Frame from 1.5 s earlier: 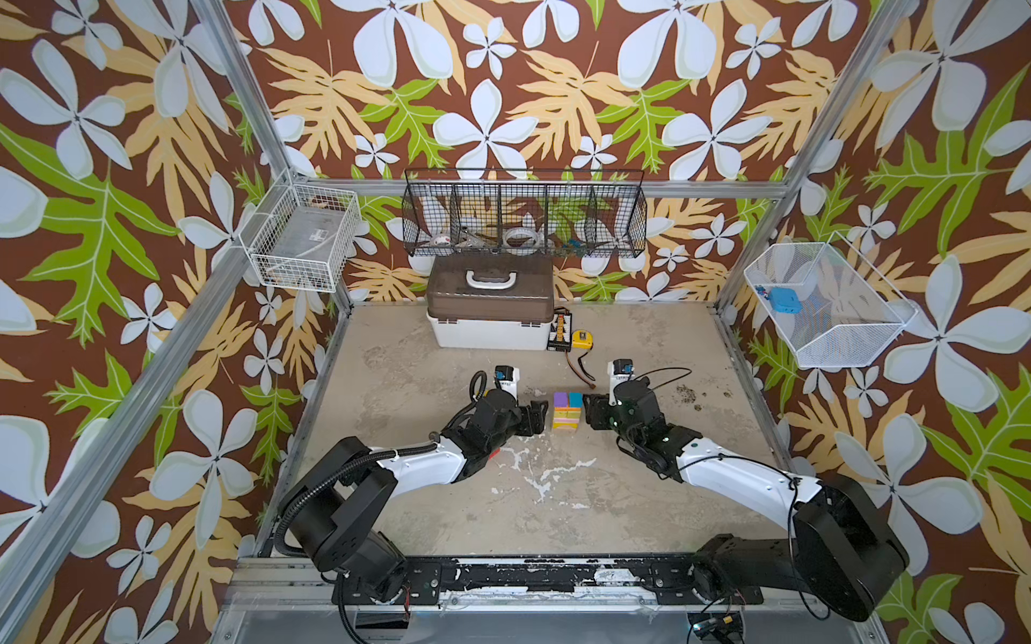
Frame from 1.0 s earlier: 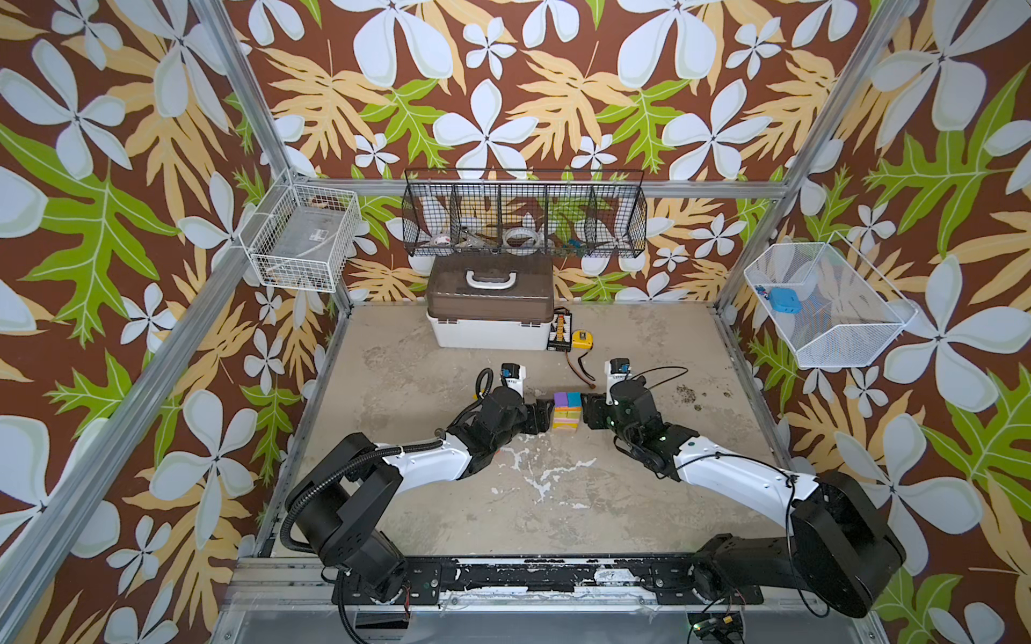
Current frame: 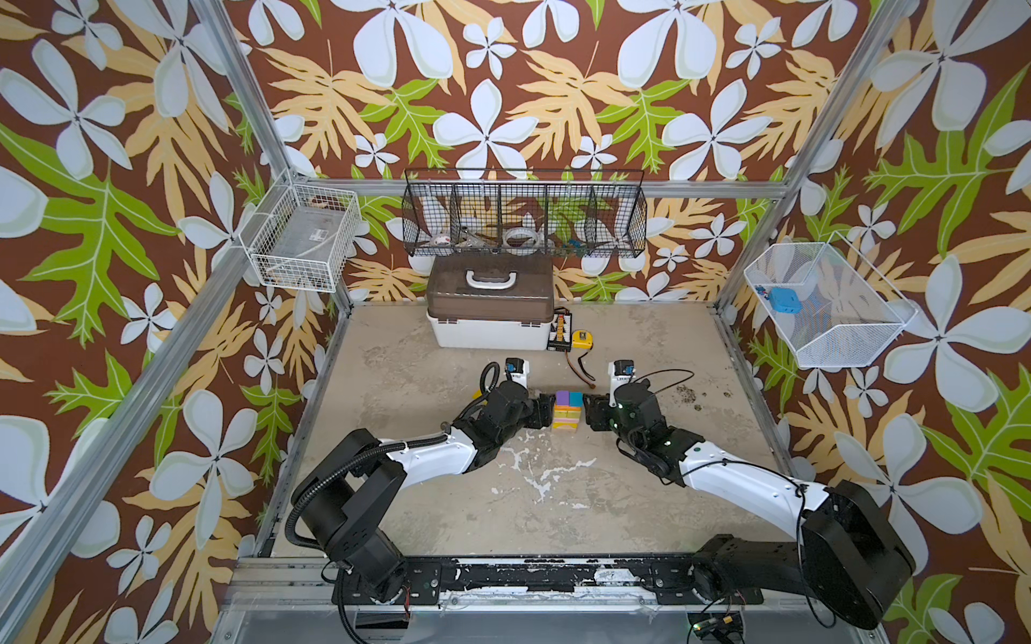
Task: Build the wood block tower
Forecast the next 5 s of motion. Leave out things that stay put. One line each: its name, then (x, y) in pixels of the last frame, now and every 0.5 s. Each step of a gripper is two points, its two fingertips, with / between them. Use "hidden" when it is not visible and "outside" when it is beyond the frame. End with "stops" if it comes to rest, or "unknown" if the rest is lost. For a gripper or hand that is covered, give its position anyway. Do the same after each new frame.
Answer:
red arch block: hidden hidden hidden hidden (487, 451) (487, 451) hidden (487, 451) (485, 448) (492, 441) (533, 418)
robot's left gripper: (526, 395)/(555, 397) (524, 395)/(553, 398) (524, 397)/(553, 399) (524, 397)/(553, 400) (497, 389)/(530, 391) (397, 419)/(434, 406) stops
robot's right gripper: (583, 397)/(605, 397) (582, 397)/(604, 397) (582, 397)/(604, 397) (584, 395)/(606, 395) (591, 387)/(616, 387) (498, 427)/(525, 411) (477, 451)/(499, 434) (488, 446)/(506, 435) (490, 444)/(498, 439) (489, 429)/(492, 428) (524, 407)/(527, 407)

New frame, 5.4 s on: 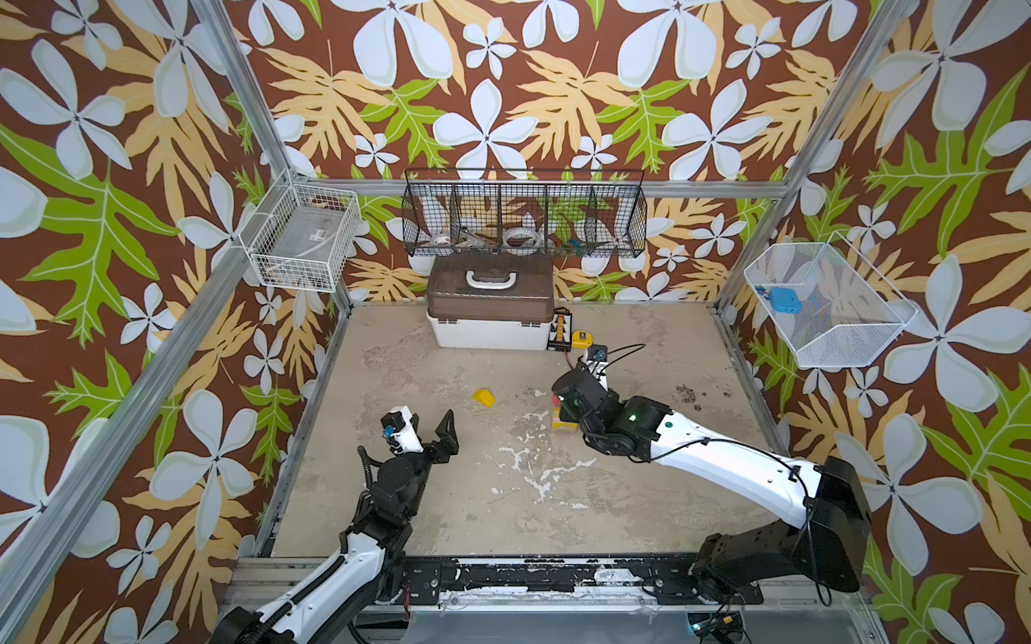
robot's left gripper: (418, 416)/(451, 412) (452, 422)/(485, 432) (454, 422)/(486, 433) (455, 422)/(486, 433) (456, 422)/(487, 433) (457, 421)/(487, 432) (455, 420)/(486, 430) (429, 417)/(469, 416) (399, 421)/(438, 405) (389, 427)/(425, 406) (392, 428)/(428, 409)
robot's right gripper: (577, 390)/(580, 390) (581, 386)/(584, 386) (577, 387)/(580, 388) (578, 387)/(583, 388) (577, 387)/(583, 387) (575, 386)/(584, 387) (581, 375)/(596, 377) (578, 359)/(607, 360) (488, 393)/(516, 373) (456, 402)/(477, 387) (468, 400)/(488, 387)

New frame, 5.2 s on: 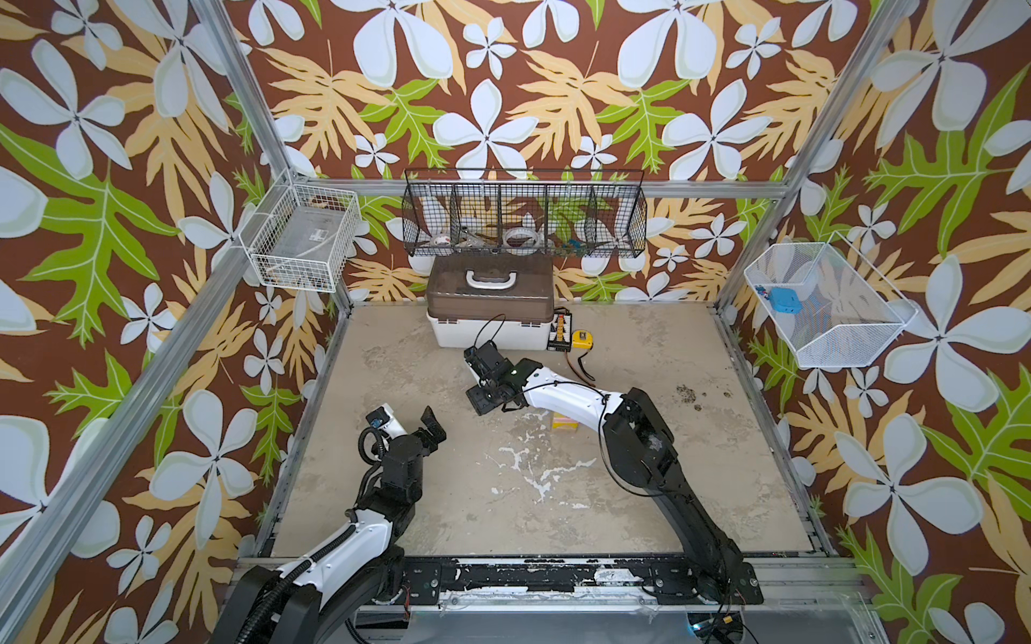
yellow half-round block: hidden hidden hidden hidden (495, 328) (534, 359) (559, 384) (563, 385) stops
robot's left gripper: (393, 428)/(428, 409) (393, 428)/(429, 409) (394, 429)/(429, 411) (394, 430)/(430, 411) (395, 428)/(431, 410) (395, 430)/(431, 412) (396, 430)/(431, 413) (444, 416)/(476, 422) (475, 419)/(506, 443) stops
robot's right gripper: (473, 401)/(494, 388) (475, 400)/(494, 388) (476, 399)/(488, 391) (474, 388)/(482, 382) (480, 340)/(489, 333) (529, 394)/(532, 379) (557, 396)/(555, 384) (576, 402)/(574, 391) (568, 388)/(567, 377) stops

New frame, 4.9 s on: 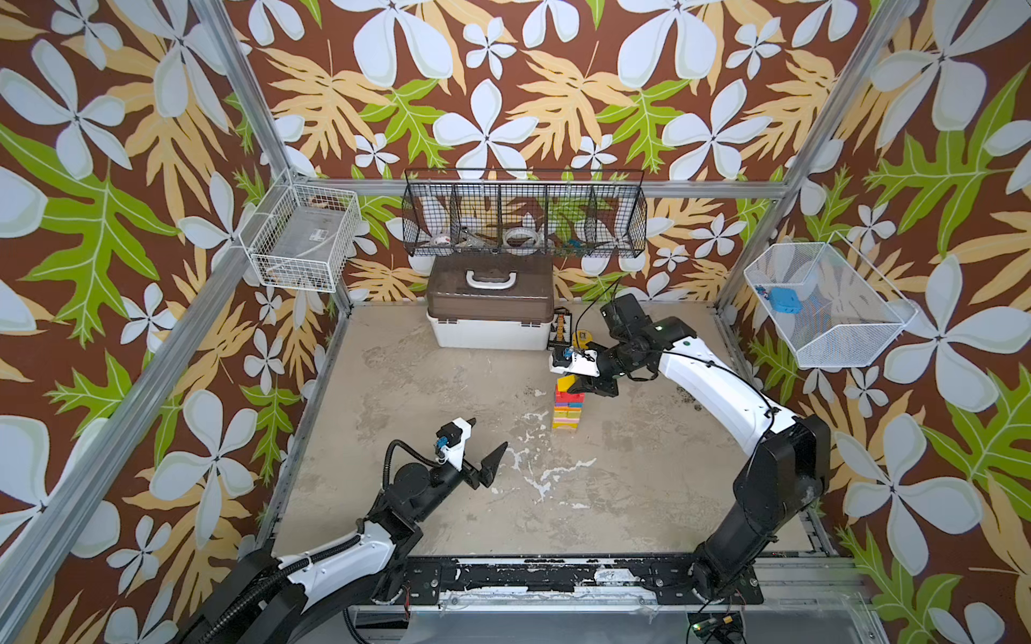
robot's left gripper: (476, 421)/(506, 444) (476, 421)/(506, 444) (476, 422)/(506, 445) (477, 423)/(506, 445) (477, 424)/(506, 446) (477, 426)/(506, 447) (477, 426)/(506, 447) (478, 427)/(506, 449) (463, 407)/(495, 418) (481, 412)/(509, 412) (500, 407)/(527, 407)
robot's right gripper: (569, 391)/(568, 380) (567, 392)/(566, 381) (565, 393)/(564, 382) (568, 393)/(567, 382) (568, 395)/(567, 384) (568, 396)/(566, 382) (569, 397)/(567, 375) (568, 394)/(567, 375) (585, 356)/(599, 341) (635, 394)/(642, 394) (618, 402)/(623, 402)

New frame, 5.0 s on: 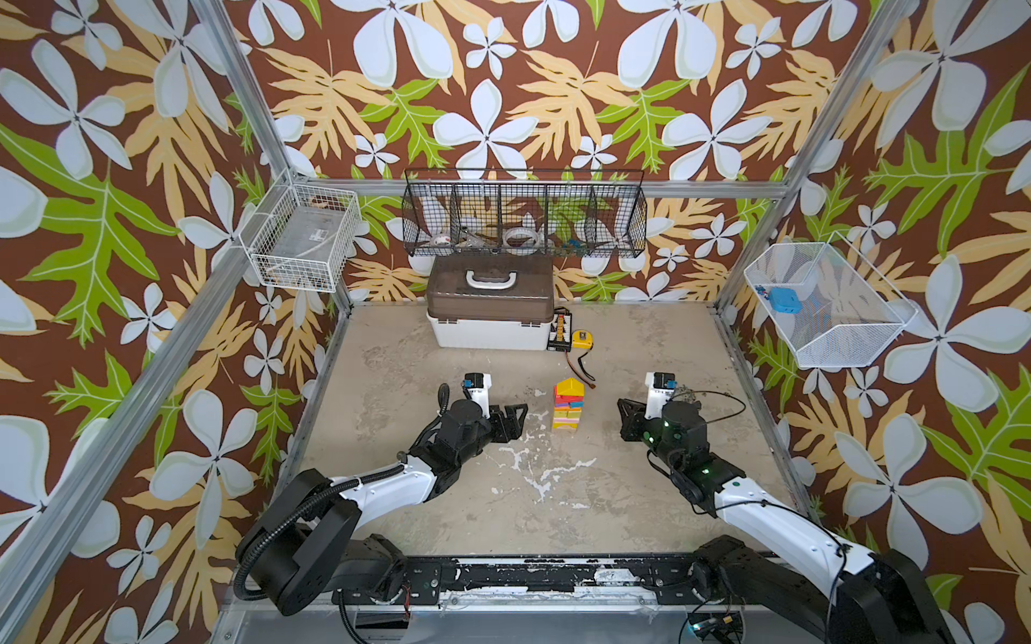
robot's left gripper: (500, 407)/(527, 407) (510, 405)/(536, 405) (519, 402)/(546, 402) (522, 404)/(549, 403) (524, 403)/(551, 402) (524, 396)/(552, 396) (524, 391)/(553, 392) (524, 389)/(553, 390) (523, 389)/(553, 390) (497, 374)/(533, 374) (396, 410)/(442, 404)
robot's right gripper: (618, 402)/(622, 402) (599, 400)/(601, 400) (584, 402)/(586, 402) (582, 403)/(583, 403) (584, 402)/(585, 402) (593, 396)/(595, 396) (587, 391)/(589, 391) (585, 390)/(586, 389) (585, 386)/(586, 386) (613, 371)/(627, 372) (663, 372)/(708, 380)

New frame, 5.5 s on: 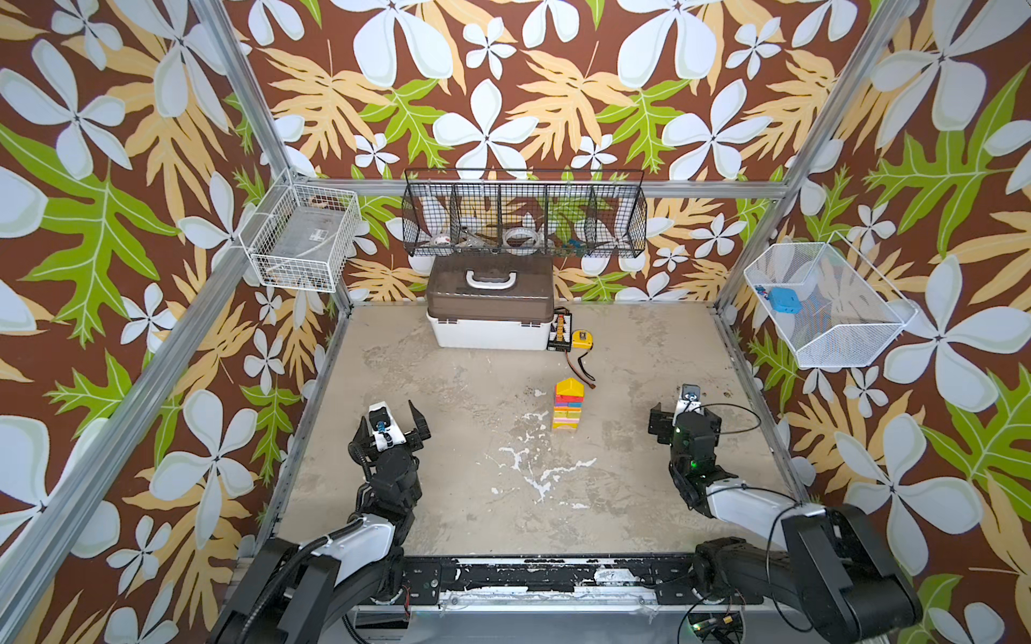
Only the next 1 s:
robot's left gripper: (365, 418)/(410, 403) (379, 406)/(422, 399) (383, 398)/(425, 392)

